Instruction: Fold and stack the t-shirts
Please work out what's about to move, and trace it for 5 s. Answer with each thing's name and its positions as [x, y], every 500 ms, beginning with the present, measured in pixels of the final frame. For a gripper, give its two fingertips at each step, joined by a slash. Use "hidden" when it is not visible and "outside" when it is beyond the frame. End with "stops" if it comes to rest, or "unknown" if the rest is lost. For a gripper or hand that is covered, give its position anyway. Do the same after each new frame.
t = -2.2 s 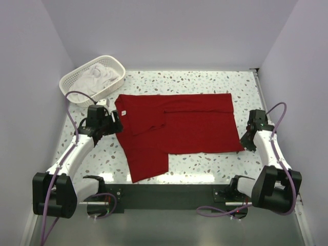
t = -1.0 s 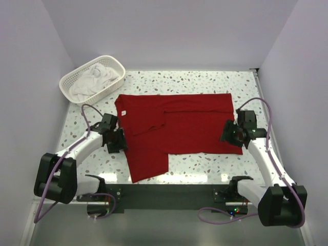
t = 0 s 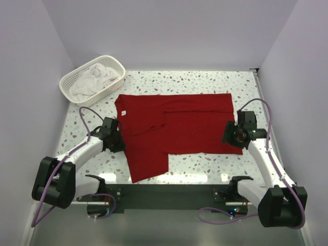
red t-shirt: [172, 129] [172, 129] [172, 129] [172, 129] [172, 130] [172, 128] [171, 121] [171, 118] stops
robot's left gripper: [124, 149]/[125, 149] [124, 150]/[124, 150] [123, 148]/[123, 148] [123, 148]/[123, 148] [123, 149]/[123, 149] [124, 144]/[124, 144] [122, 127]/[122, 127] [123, 124]/[123, 124] [123, 124]/[123, 124] [123, 122]/[123, 122] [122, 116]/[122, 116]
robot's right gripper: [222, 140]/[231, 143] [236, 142]/[246, 148] [236, 149]/[243, 155] [237, 151]/[242, 156] [239, 153]/[239, 153] [240, 139]/[240, 139] [242, 123]/[242, 123] [239, 119]/[239, 119] [238, 118]/[238, 118] stops

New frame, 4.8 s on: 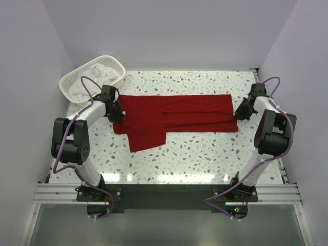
robot's left gripper: [122, 121]/[122, 121] [122, 117]/[122, 117] [121, 118]/[121, 118] [115, 119]/[121, 117] [125, 131]/[137, 128] [130, 142]/[137, 141] [135, 139]/[135, 139] [142, 97]/[142, 97] [141, 96]/[141, 96] [132, 96]/[141, 94] [109, 125]/[121, 117]
robot's right gripper: [236, 118]/[236, 118] [236, 119]/[236, 119] [233, 115]/[233, 115] [227, 112]/[234, 115] [206, 121]/[220, 124] [198, 139]/[211, 140] [197, 140]/[210, 141] [196, 141]/[209, 141] [195, 139]/[208, 139] [201, 128]/[214, 128] [218, 116]/[225, 121]

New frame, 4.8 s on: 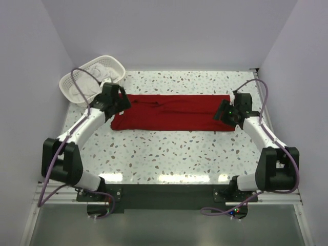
red t-shirt: [172, 113] [172, 113] [173, 114] [167, 123] stops
robot's left gripper: [114, 111]/[128, 104] [110, 131]/[120, 123] [113, 129]/[113, 129] [102, 144]/[108, 138] [100, 133]/[111, 127] [102, 127]/[114, 123] [103, 127]/[114, 123] [107, 127]/[118, 123] [117, 116]/[125, 111] [120, 115]/[127, 110] [121, 115]/[127, 110]
robot's right gripper: [214, 117]/[223, 121] [219, 116]/[225, 122] [225, 122]/[229, 128] [227, 127]/[234, 132] [223, 117]/[230, 120] [224, 119]/[227, 120] [226, 116]/[227, 116] [210, 110]/[217, 111] [161, 111]/[168, 108] [147, 115]/[151, 111] [151, 115]/[153, 113]

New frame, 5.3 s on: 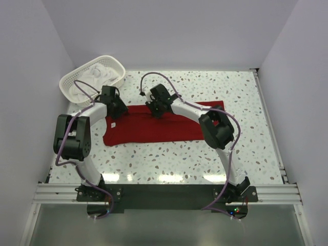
robot's left gripper: [121, 115]/[127, 110] [124, 114]/[126, 111] [124, 103]/[124, 103] [125, 105]/[125, 105] [123, 108]/[123, 108] [122, 118]/[122, 118] [120, 123]/[120, 123] [117, 115]/[120, 114] [124, 119]/[125, 118] [117, 115]/[123, 112] [118, 132]/[124, 129]
robot's right gripper: [153, 115]/[153, 114] [153, 115]/[153, 115] [153, 112]/[153, 112] [153, 108]/[153, 108] [153, 110]/[153, 110] [154, 122]/[154, 122] [153, 126]/[155, 124] [141, 116]/[146, 114] [153, 116]/[157, 116] [171, 114]/[180, 111] [189, 136]/[200, 133]

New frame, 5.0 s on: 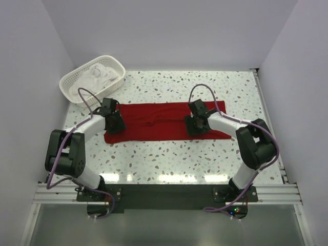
red t-shirt: [168, 122] [169, 136] [173, 138] [176, 140] [177, 137] [175, 132] [174, 130] stops
robot's left gripper: [118, 132]/[124, 128] [125, 112]/[133, 110] [130, 93]/[142, 92] [139, 113]/[144, 112] [147, 109]/[152, 108] [157, 93]/[167, 92] [141, 84]/[155, 82] [133, 139]/[149, 138] [139, 171]/[153, 172] [140, 174]/[152, 175] [142, 177]/[151, 177]
robot's right gripper: [189, 135]/[200, 132] [174, 169]/[184, 164] [160, 153]/[168, 148] [175, 160]/[179, 158] [171, 171]/[175, 169] [150, 155]/[155, 153] [167, 141]/[173, 138] [188, 155]/[198, 153] [198, 173]/[204, 172] [199, 175]/[202, 175] [196, 177]/[196, 177]

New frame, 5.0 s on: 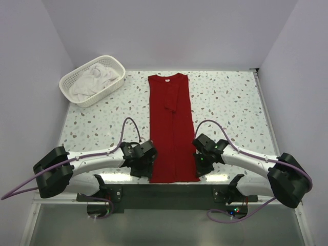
red t-shirt: [173, 130] [173, 130] [173, 130] [173, 130] [173, 131] [172, 132] [172, 130] [171, 121] [171, 115] stops
robot's left gripper: [142, 176]/[151, 177] [145, 179]/[152, 180] [146, 180]/[151, 180] [146, 180]/[152, 180] [147, 177]/[153, 178] [151, 179]/[152, 179] [148, 185]/[148, 185] [151, 144]/[151, 144] [151, 123]/[151, 123] [150, 123]/[150, 123] [144, 125]/[151, 123]
robot's right gripper: [197, 176]/[197, 176] [195, 177]/[195, 177] [197, 177]/[200, 176] [196, 178]/[200, 178] [196, 178]/[196, 178] [196, 179]/[196, 179] [196, 181]/[196, 181] [194, 148]/[194, 148] [193, 125]/[193, 125] [192, 124]/[192, 124] [188, 120]/[193, 119]

